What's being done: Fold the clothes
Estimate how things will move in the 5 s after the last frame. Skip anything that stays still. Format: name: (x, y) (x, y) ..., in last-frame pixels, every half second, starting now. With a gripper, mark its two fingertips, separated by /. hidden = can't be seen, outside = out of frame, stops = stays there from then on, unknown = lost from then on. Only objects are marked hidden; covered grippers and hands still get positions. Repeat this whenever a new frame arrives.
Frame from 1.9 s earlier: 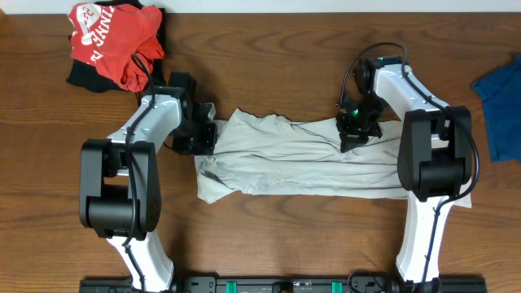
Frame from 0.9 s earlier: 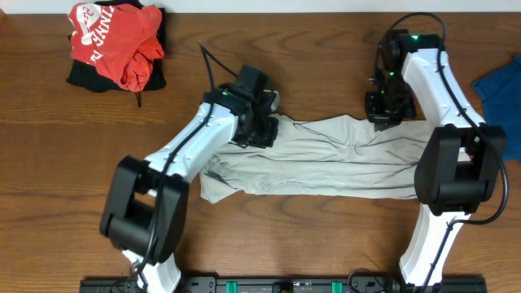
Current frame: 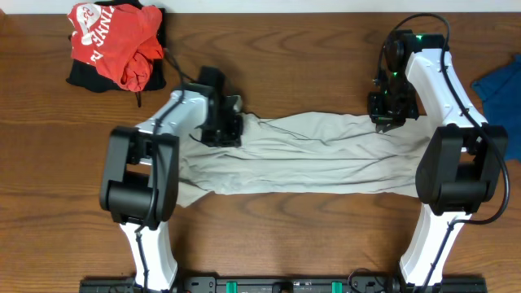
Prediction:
light grey T-shirt: (298, 155) (293, 155) (287, 155) (282, 154) (275, 155) stops
robot's left gripper: (238, 143)/(239, 142) (227, 143)/(228, 143) (220, 145)/(221, 145) (210, 144)/(211, 144) (205, 144)/(206, 144) (190, 128)/(203, 128) (178, 132)/(213, 127) stops
robot's right gripper: (376, 130)/(380, 130) (342, 136)/(344, 136) (371, 143)/(375, 143) (387, 144)/(391, 145) (403, 139)/(409, 140) (400, 129)/(415, 132) (391, 129)/(428, 135) (386, 149)/(421, 156) (390, 146)/(419, 155) (376, 145)/(395, 154) (376, 152)/(385, 158)

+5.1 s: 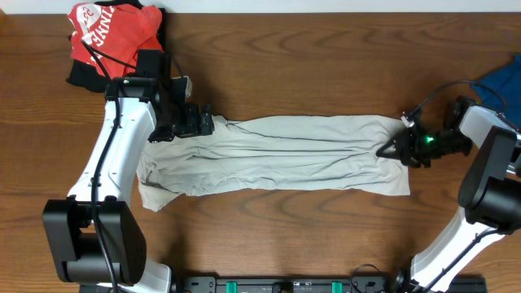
light grey T-shirt: (274, 155) (278, 156) (298, 156) (297, 156) (283, 157) (275, 157) stops
robot's right gripper: (378, 154)/(385, 158) (394, 159)/(394, 159) (425, 153)/(425, 153) (389, 138)/(389, 138) (334, 143)/(343, 141) (321, 147)/(344, 142) (344, 129)/(370, 130) (333, 136)/(355, 140) (333, 125)/(338, 126) (301, 123)/(317, 125) (303, 128)/(310, 129)

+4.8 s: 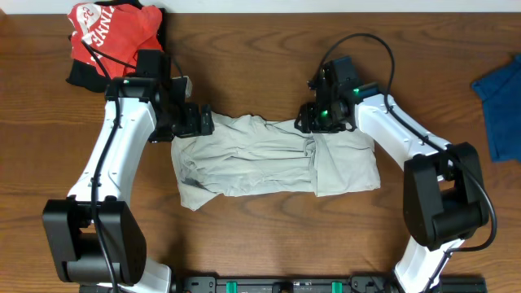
robot's right gripper: (295, 125)/(310, 125) (344, 129)/(344, 129) (332, 147)/(332, 147) (316, 161)/(316, 161) (313, 165)/(313, 165) (340, 147)/(340, 147) (320, 163)/(320, 163) (312, 173)/(312, 173) (342, 153)/(342, 153) (347, 170)/(347, 170) (361, 183)/(362, 183)

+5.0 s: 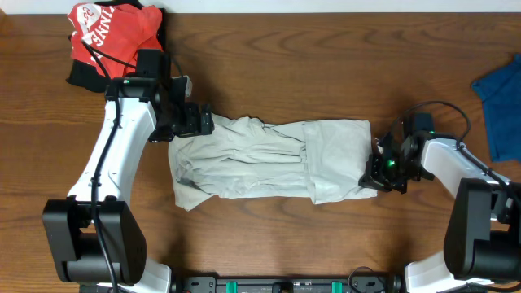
robot's left gripper: (178, 131)/(213, 127) (178, 132)/(214, 128) (179, 137)/(214, 133) (179, 138)/(214, 134) (179, 138)/(214, 133) (179, 138)/(214, 133) (179, 138)/(214, 133) (179, 138)/(214, 133) (165, 148)/(199, 138) (175, 164)/(206, 153) (170, 169)/(199, 156)
robot's right gripper: (361, 183)/(362, 183) (373, 159)/(375, 160) (346, 144)/(369, 149) (365, 149)/(399, 157) (357, 153)/(389, 160) (352, 155)/(382, 160) (349, 151)/(379, 152) (342, 151)/(370, 150) (344, 151)/(374, 151) stops

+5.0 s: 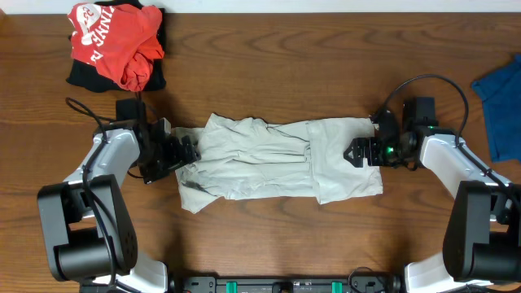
light grey T-shirt: (276, 160) (276, 160) (277, 160) (281, 160) (288, 160) (288, 160) (274, 159) (279, 158) (284, 156) (289, 155) (291, 156)
robot's left gripper: (170, 169)/(199, 156) (177, 166)/(204, 152) (185, 166)/(210, 152) (200, 167)/(224, 155) (211, 170)/(221, 165) (212, 169)/(213, 169) (188, 157)/(189, 156) (169, 144)/(170, 144) (223, 136)/(223, 136) (288, 145)/(289, 145) (314, 154)/(317, 155)
robot's right gripper: (345, 155)/(375, 155) (345, 156)/(375, 156) (345, 156)/(375, 156) (345, 156)/(375, 156) (345, 157)/(375, 157) (345, 157)/(375, 158) (347, 159)/(377, 160) (347, 161)/(378, 161) (348, 162)/(379, 164) (359, 162)/(391, 170) (362, 162)/(394, 172)

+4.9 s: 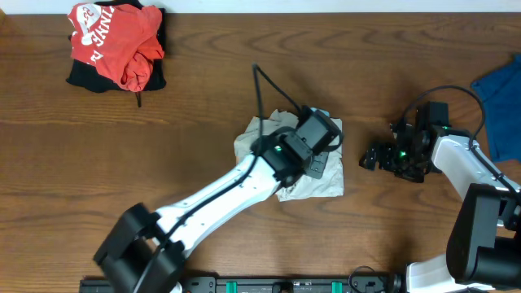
light grey T-shirt: (291, 155) (291, 156) (291, 156) (291, 156) (291, 156) (293, 155) (302, 148) stops
robot's left gripper: (312, 154)/(316, 155) (310, 146)/(332, 153) (291, 131)/(329, 144) (180, 123)/(226, 121) (174, 126)/(220, 122) (174, 128)/(220, 124) (173, 132)/(218, 129) (177, 135)/(221, 133) (157, 142)/(196, 128) (137, 149)/(175, 130) (137, 151)/(174, 133)
robot's right gripper: (362, 162)/(394, 172) (361, 162)/(394, 172) (361, 154)/(393, 164) (328, 137)/(359, 136) (303, 144)/(330, 135) (323, 131)/(323, 131) (335, 117)/(350, 113) (348, 110)/(389, 101) (298, 159)/(325, 139) (280, 187)/(301, 162) (280, 184)/(295, 163)

